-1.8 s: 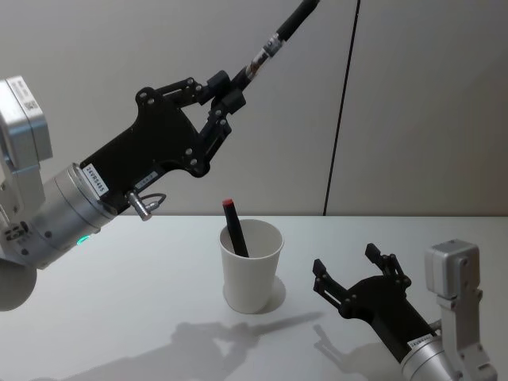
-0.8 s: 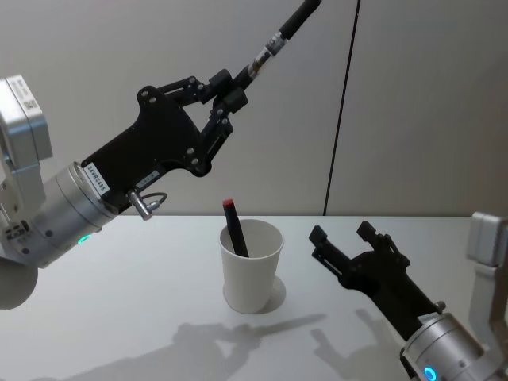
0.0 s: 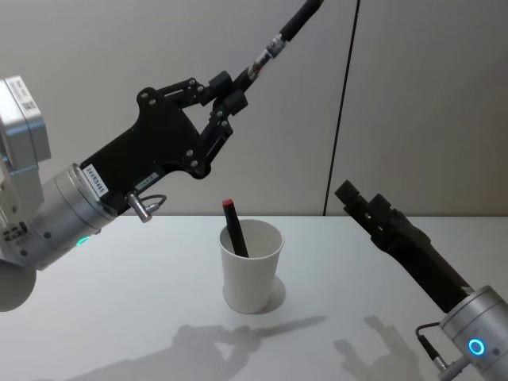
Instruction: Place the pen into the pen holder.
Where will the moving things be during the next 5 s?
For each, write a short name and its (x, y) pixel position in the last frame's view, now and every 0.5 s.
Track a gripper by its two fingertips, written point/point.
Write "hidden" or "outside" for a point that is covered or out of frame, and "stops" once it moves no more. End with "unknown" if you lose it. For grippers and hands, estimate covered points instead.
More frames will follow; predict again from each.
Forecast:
black pen with silver tip: (271, 51) (272, 70) (279, 80) (283, 82) stops
left gripper: (228, 77)/(243, 97) (229, 94)/(244, 114) (236, 104)/(250, 124) (240, 107)/(254, 126) stops
right gripper: (342, 186)/(376, 198) (347, 180)/(378, 192) (362, 162)/(386, 176) (350, 139)/(370, 153) (328, 118)/(347, 133) (304, 100)/(323, 117) (287, 81)/(305, 97) (275, 73)/(292, 89) (264, 70)/(283, 88) (259, 69)/(278, 87) (260, 70)/(276, 87)

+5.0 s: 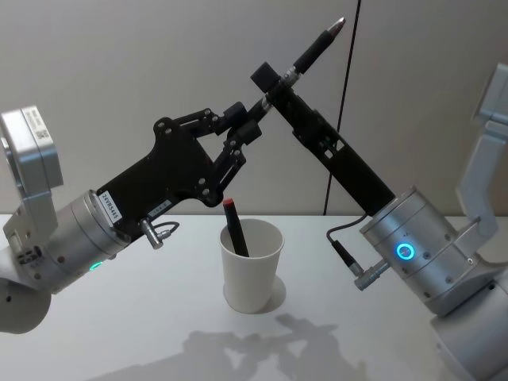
black pen with silver tip: (285, 83) (286, 84) (287, 86) (287, 86) (287, 85) (300, 81) (310, 94) (301, 118) (285, 143) (269, 167) (260, 179)
left gripper: (242, 108)/(256, 127) (242, 108)/(256, 127) (242, 108)/(256, 127) (239, 102)/(263, 133) (232, 92)/(272, 143) (228, 89)/(275, 148) (228, 89)/(275, 148) (226, 87)/(273, 146) (223, 83)/(271, 142) (221, 79)/(269, 137) (220, 77)/(268, 136)
right gripper: (260, 70)/(276, 87) (264, 75)/(273, 84) (266, 77)/(271, 83) (266, 77)/(271, 83) (267, 76)/(272, 82) (278, 72)/(286, 75) (291, 85)/(301, 85) (286, 110)/(298, 110) (272, 135)/(284, 135) (258, 161)/(270, 160) (249, 177)/(262, 175)

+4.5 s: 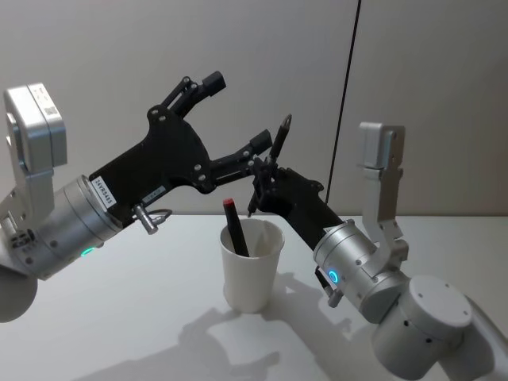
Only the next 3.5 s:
black pen with silver tip: (269, 167) (260, 179) (255, 216) (246, 244) (237, 246) stops
left gripper: (221, 79)/(269, 137) (220, 77)/(268, 136) (220, 77)/(268, 136) (220, 77)/(268, 136) (220, 77)/(268, 136) (219, 78)/(267, 136) (218, 80)/(266, 137) (196, 122)/(245, 167)
right gripper: (258, 161)/(270, 160) (249, 177)/(262, 175) (247, 186)/(263, 183) (243, 192)/(270, 188) (238, 187)/(283, 180) (252, 166)/(304, 156) (281, 136)/(335, 131) (299, 193)/(353, 184)

